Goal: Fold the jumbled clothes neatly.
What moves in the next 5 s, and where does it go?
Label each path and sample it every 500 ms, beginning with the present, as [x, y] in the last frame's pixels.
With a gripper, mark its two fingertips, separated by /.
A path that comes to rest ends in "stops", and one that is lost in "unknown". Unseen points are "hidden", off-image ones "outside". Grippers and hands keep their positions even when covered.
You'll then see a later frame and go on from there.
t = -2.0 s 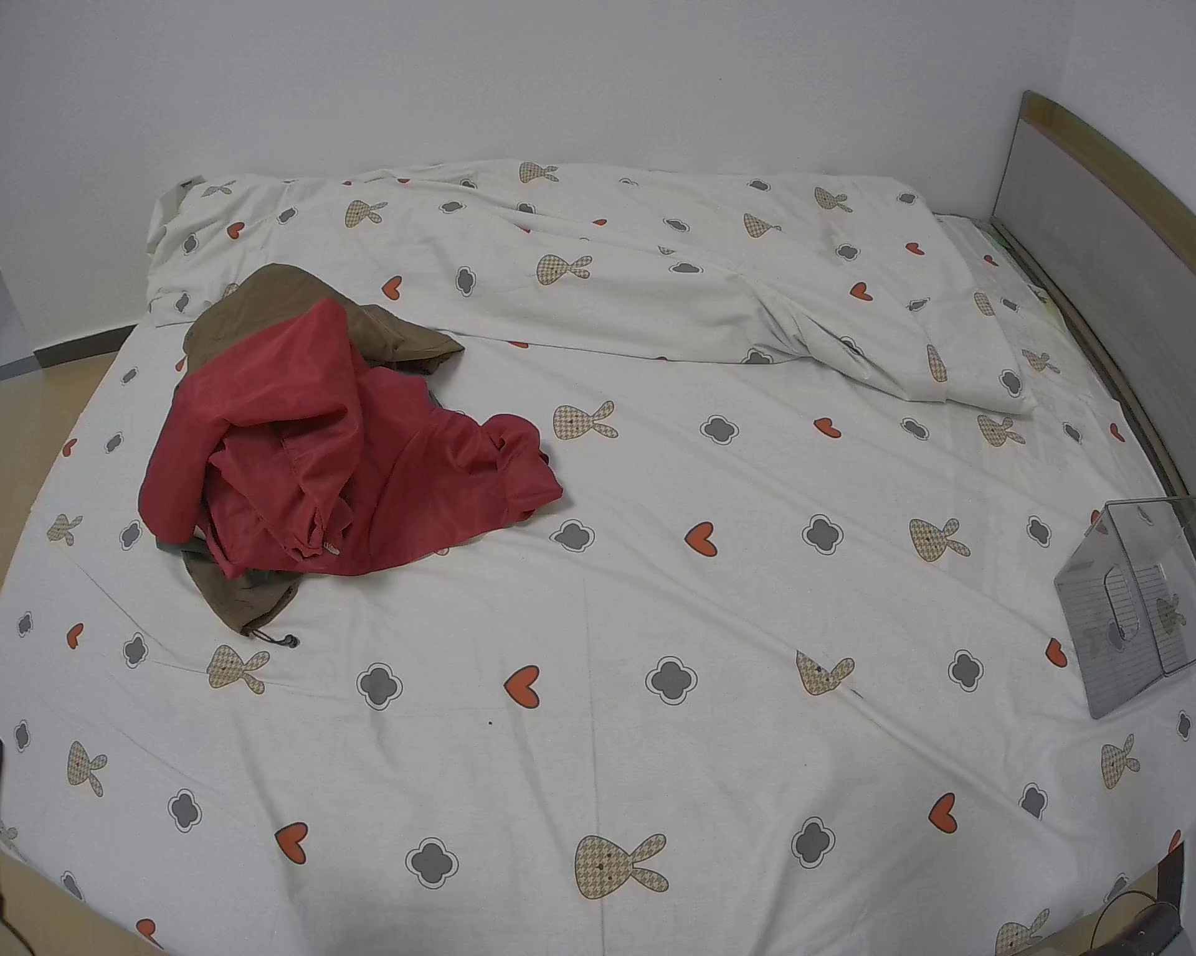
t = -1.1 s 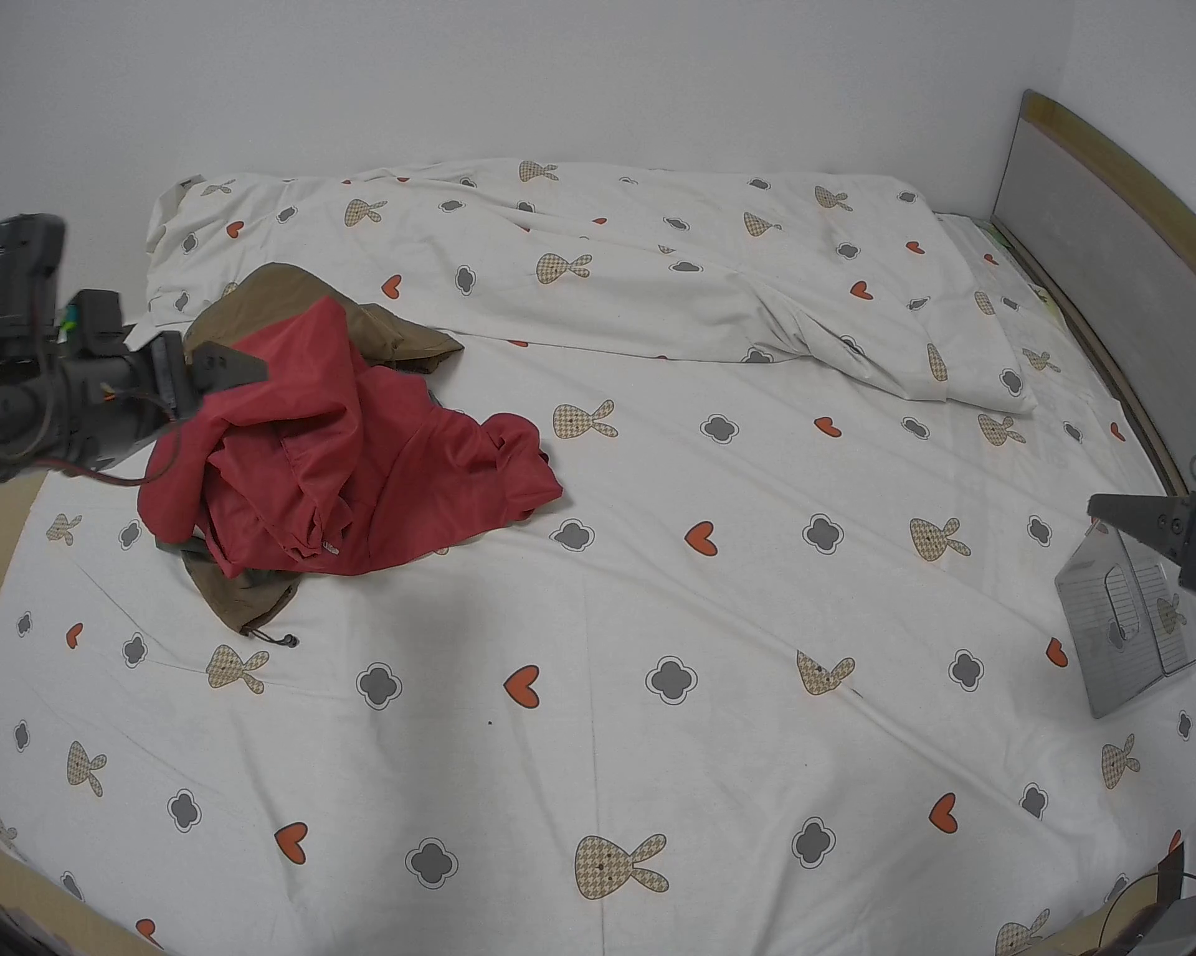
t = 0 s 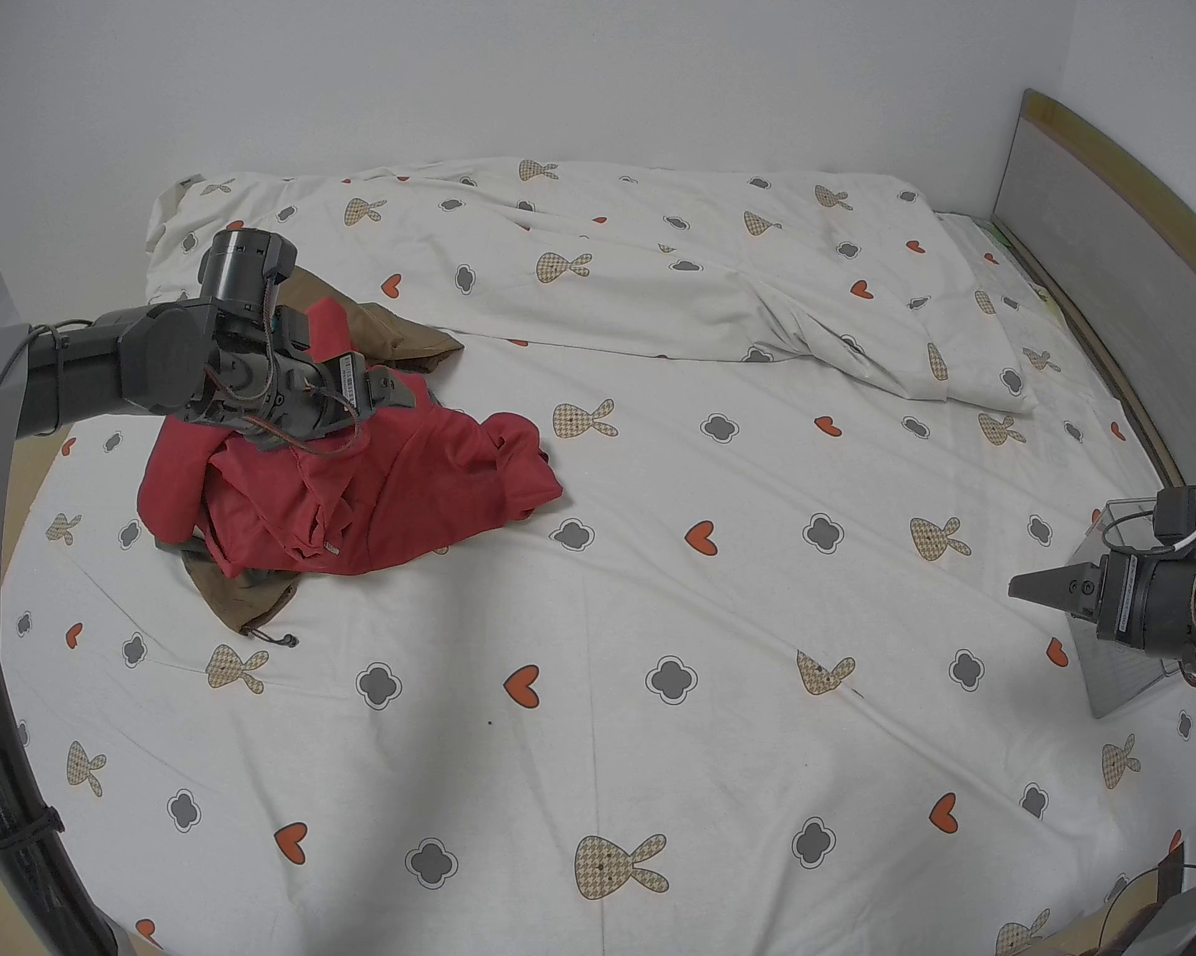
red shirt: [336, 454] [336, 454] [336, 454] [336, 449] [367, 454] [519, 503] [523, 545] [530, 562] [537, 572] [559, 586] [572, 596]
robot's left gripper: [329, 429]/[413, 401] [340, 434]/[422, 410] [322, 434]/[393, 423] [348, 388]/[352, 388] [364, 236]/[369, 234] [440, 144]/[446, 141] [542, 239]/[550, 236] [597, 256]/[606, 254] [622, 287]/[631, 285] [643, 315]/[652, 315] [647, 312]/[657, 311]
robot's right gripper: [1018, 580]/[1079, 606] [1019, 587]/[1079, 613] [1016, 568]/[1075, 596] [1013, 575]/[1072, 602] [994, 599]/[1056, 619] [892, 638]/[970, 636] [754, 597]/[842, 596] [669, 647]/[771, 629] [613, 688]/[729, 641] [597, 686]/[719, 635] [662, 608]/[774, 572]

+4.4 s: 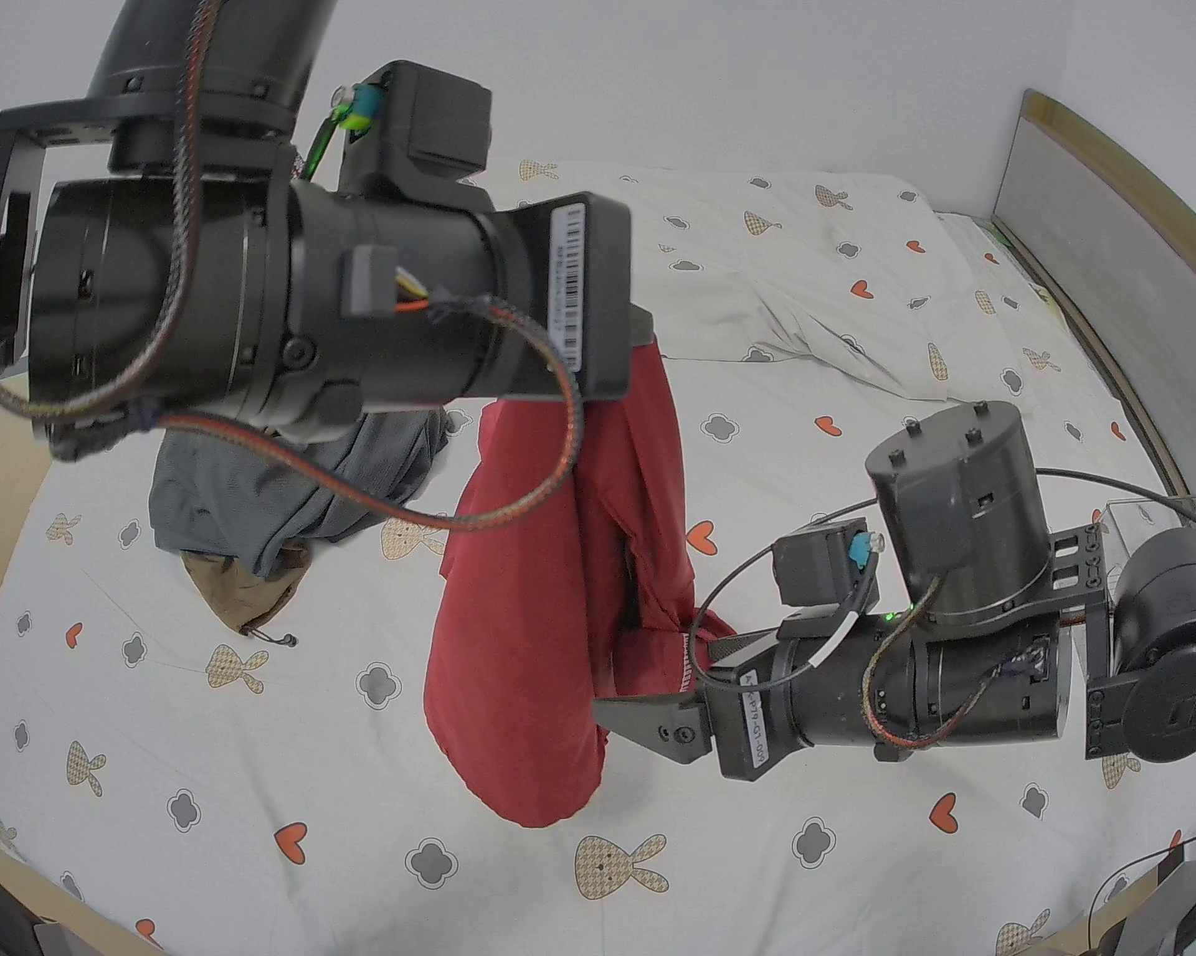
red shirt: [557, 584] [569, 594] [581, 605] [600, 613] [630, 619] [659, 626] [676, 628] [678, 625] [684, 621] [694, 613] [704, 606]
robot's left gripper: [636, 315]/[645, 314] [647, 309]/[657, 308] [639, 327]/[649, 327] [635, 397]/[645, 398] [587, 527]/[595, 529] [685, 579]/[692, 582] [611, 624]/[713, 668] [597, 720]/[713, 799] [585, 777]/[684, 857] [592, 767]/[682, 835] [623, 773]/[628, 776]
robot's right gripper: [598, 693]/[719, 640] [650, 620]/[763, 581] [705, 582]/[815, 547] [785, 558]/[797, 555] [924, 461]/[935, 462] [977, 446]/[987, 449] [978, 449]/[988, 452] [968, 452]/[978, 454] [968, 453]/[978, 455] [975, 448]/[985, 450] [994, 447]/[1003, 450]

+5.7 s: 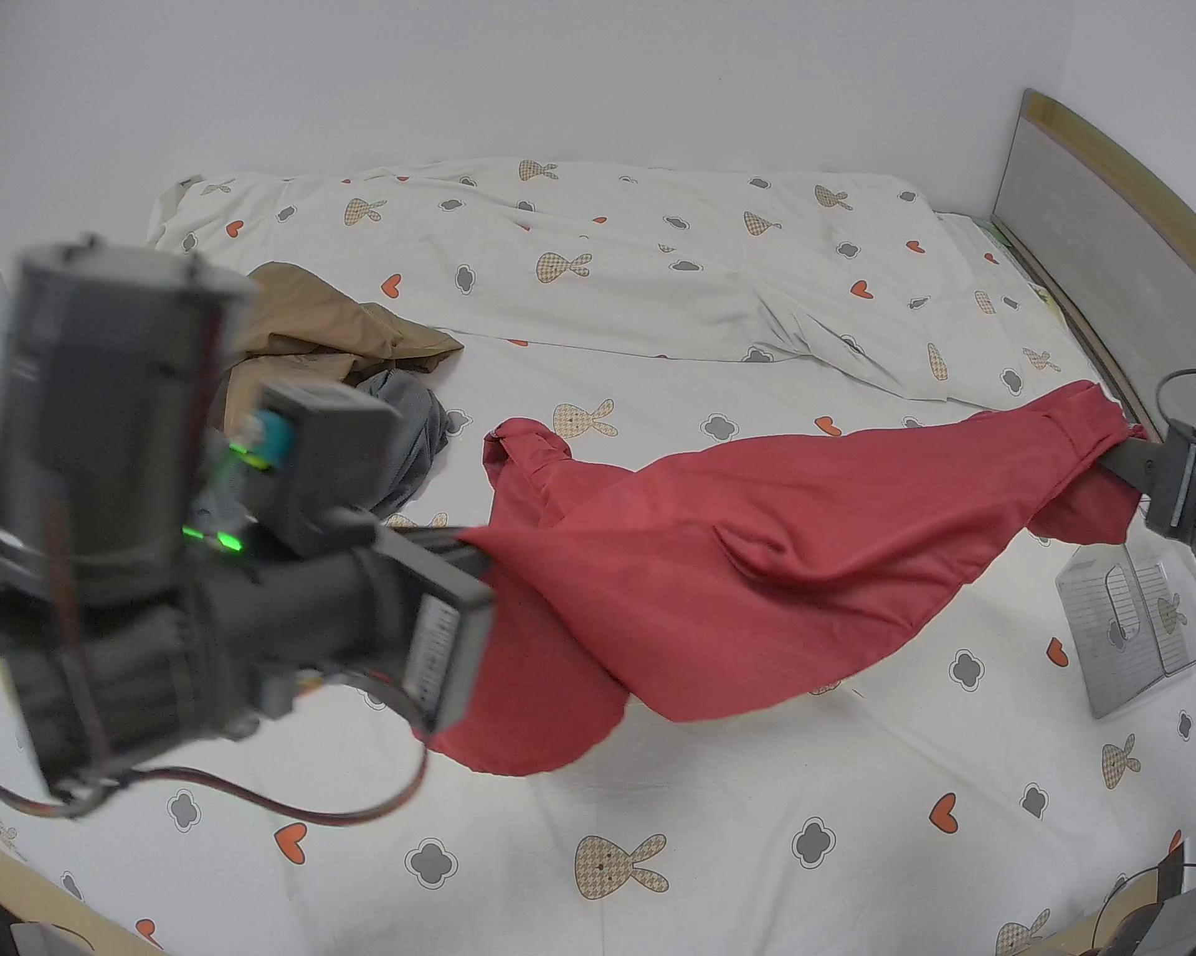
red shirt: [738, 560] [607, 508] [916, 612] [897, 620] [875, 597] [819, 583] [816, 579] [814, 576] [812, 577] [810, 580] [802, 591]
robot's left gripper: [481, 532]/[490, 536] [134, 299]/[139, 299] [128, 343]/[132, 344] [457, 561]/[466, 567] [720, 688]/[729, 693] [830, 651]/[839, 655] [823, 627]/[975, 669] [880, 653]/[1019, 679] [865, 711]/[982, 738] [758, 776]/[861, 816] [857, 663]/[979, 720]
robot's right gripper: [1090, 426]/[1097, 430] outside outside [1124, 417]/[1130, 419] [1008, 289]/[1020, 293] [923, 253]/[936, 258] [902, 260]/[915, 265] [872, 266]/[887, 271] [856, 266]/[871, 272] [854, 287]/[870, 292] [858, 332]/[874, 336]

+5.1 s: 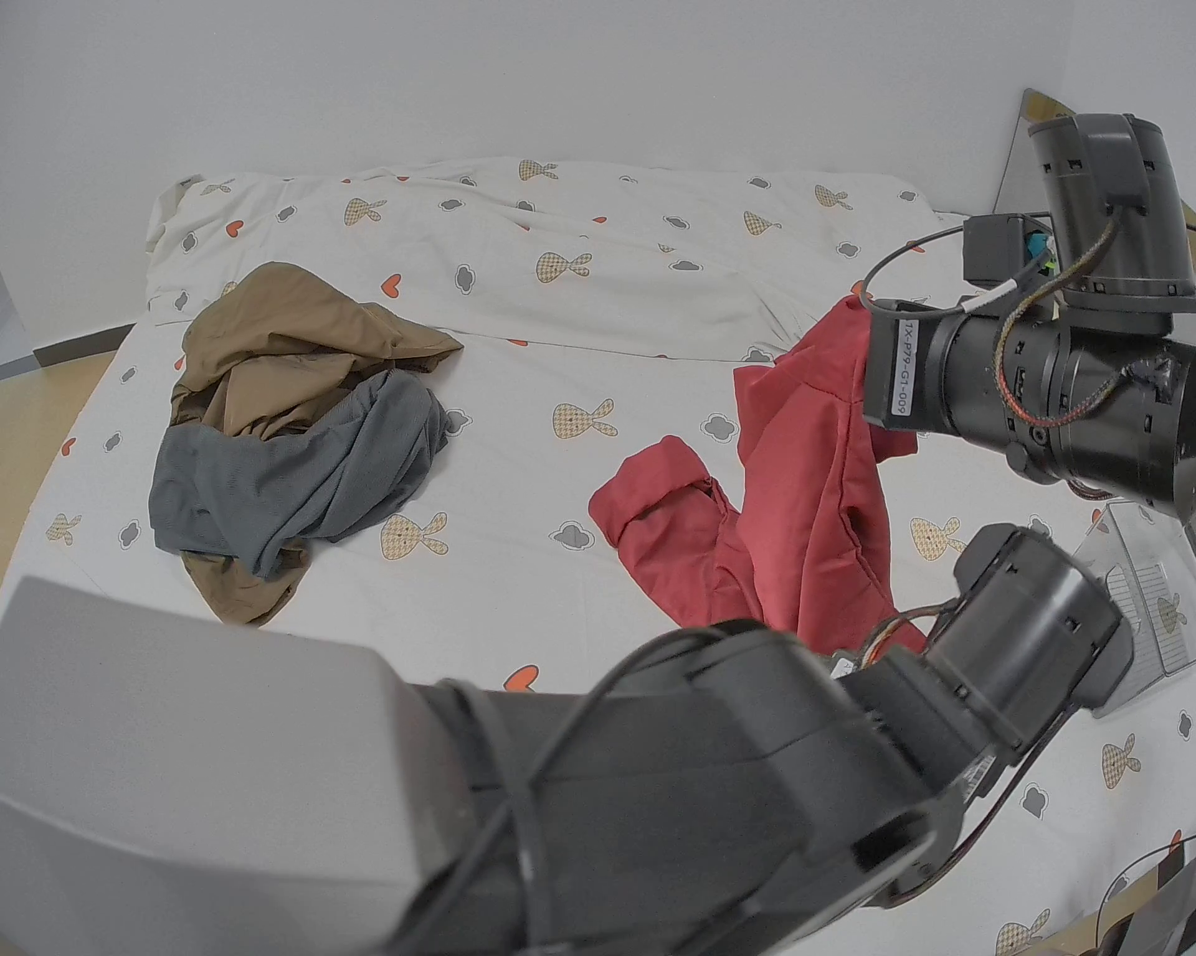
red shirt: [800, 594] [796, 594] [766, 595] [724, 597] [704, 597] [695, 592] stops
robot's left gripper: [850, 663]/[971, 725] [697, 712]/[829, 794] [680, 700]/[825, 792] [731, 711]/[874, 803] [804, 700]/[942, 756] [780, 687]/[904, 726] [758, 633]/[883, 661] [776, 634]/[809, 640] [741, 669]/[747, 670] [564, 623]/[570, 624] [610, 659]/[682, 681]
robot's right gripper: [859, 339]/[875, 342] [875, 357]/[891, 360] [893, 357]/[908, 360] [888, 341]/[903, 345] [867, 337]/[883, 341] [828, 348]/[845, 350] [813, 372]/[832, 373] [811, 383]/[830, 384] [830, 371]/[849, 373] [858, 360]/[876, 363] [867, 361]/[884, 363]

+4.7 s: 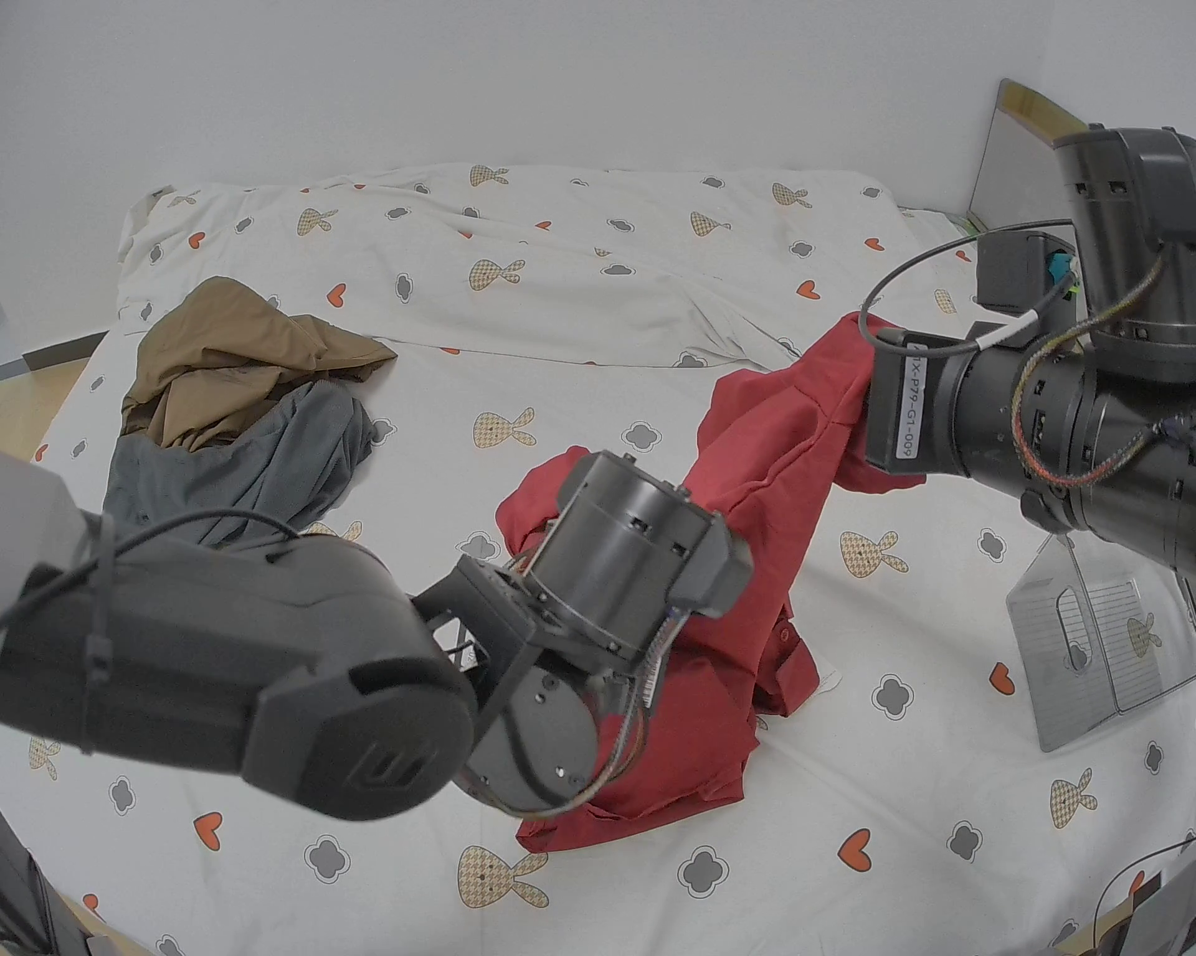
red shirt: [691, 588] [688, 588] [688, 588] [690, 588] [694, 588] [689, 573] [711, 588] [739, 611] [762, 629] stops
robot's left gripper: [578, 613]/[584, 614] [608, 683]/[763, 732] [624, 692]/[759, 729] [637, 664]/[745, 688] [635, 672]/[642, 674] [512, 520]/[521, 522] [271, 443]/[280, 446] [360, 607]/[369, 613] [540, 724]/[637, 870] [581, 713]/[642, 826] [639, 702]/[689, 808]
robot's right gripper: [865, 359]/[882, 361] [869, 361]/[886, 363] [872, 357]/[889, 360] [878, 361]/[895, 364] [902, 361]/[918, 364] [985, 348]/[999, 352] [1090, 388]/[1100, 389] [1043, 424]/[1056, 421] [984, 435]/[998, 431] [991, 424]/[1005, 421] [991, 426]/[1005, 423]

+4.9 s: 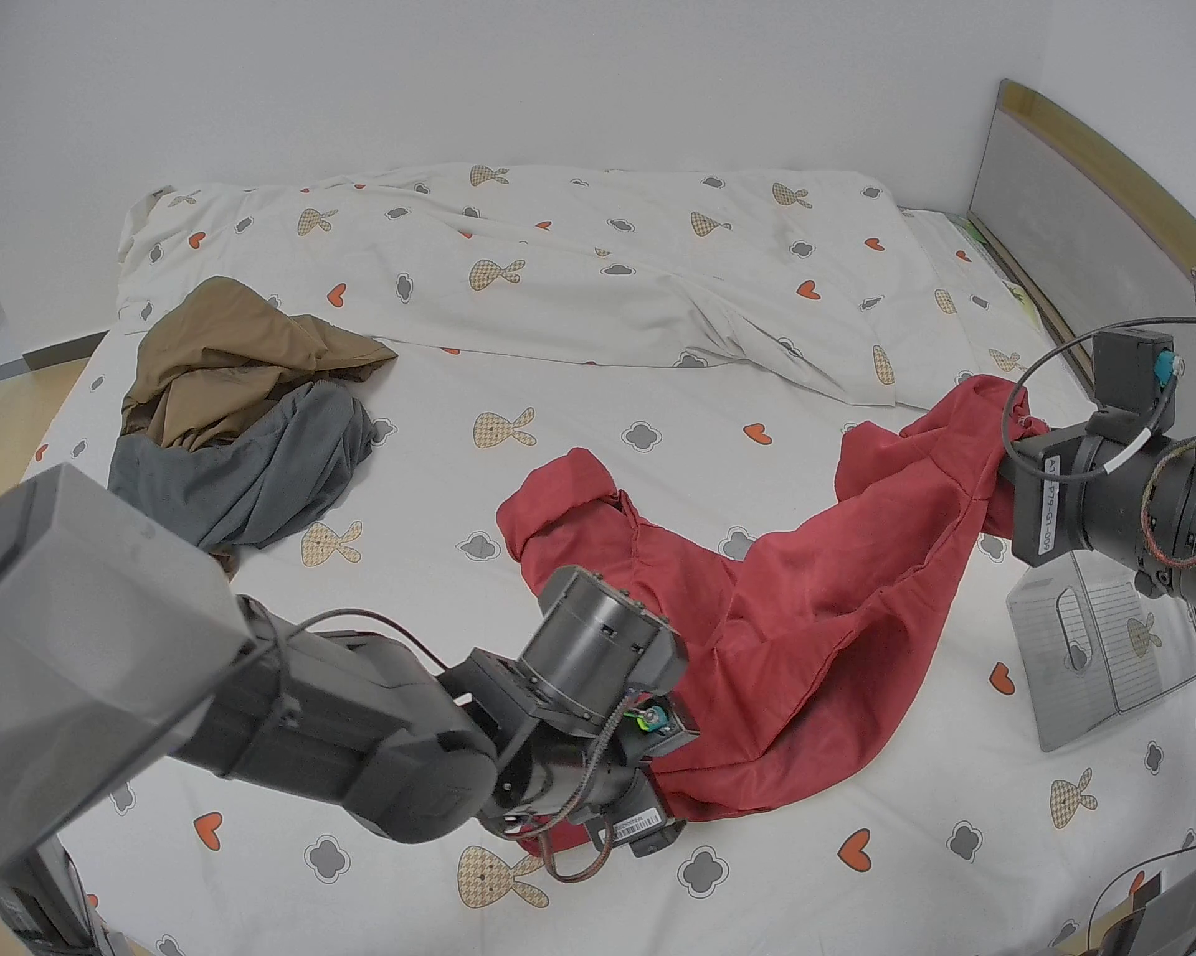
red shirt: [762, 627] [766, 627] [766, 629] [766, 629] [766, 629] [766, 635] [738, 607] [714, 611] [688, 591] [662, 571] [635, 551]
robot's left gripper: [630, 702]/[681, 809] [667, 674]/[716, 773] [662, 650]/[710, 742] [669, 613]/[720, 703] [686, 640]/[700, 665] [669, 619]/[672, 623] [502, 498]/[506, 503] [429, 537]/[435, 542] [344, 452]/[350, 456] [372, 381]/[378, 383] [375, 385]/[465, 418]
robot's right gripper: [991, 426]/[1005, 423] [999, 423]/[1013, 420] [1004, 426]/[1018, 423] [1004, 434]/[1018, 430] [1006, 436]/[1020, 433] [1018, 451]/[1031, 448] [1014, 376]/[1027, 377] [994, 382]/[1007, 382] [975, 292]/[990, 295] [884, 299]/[898, 301] [780, 331]/[877, 340]

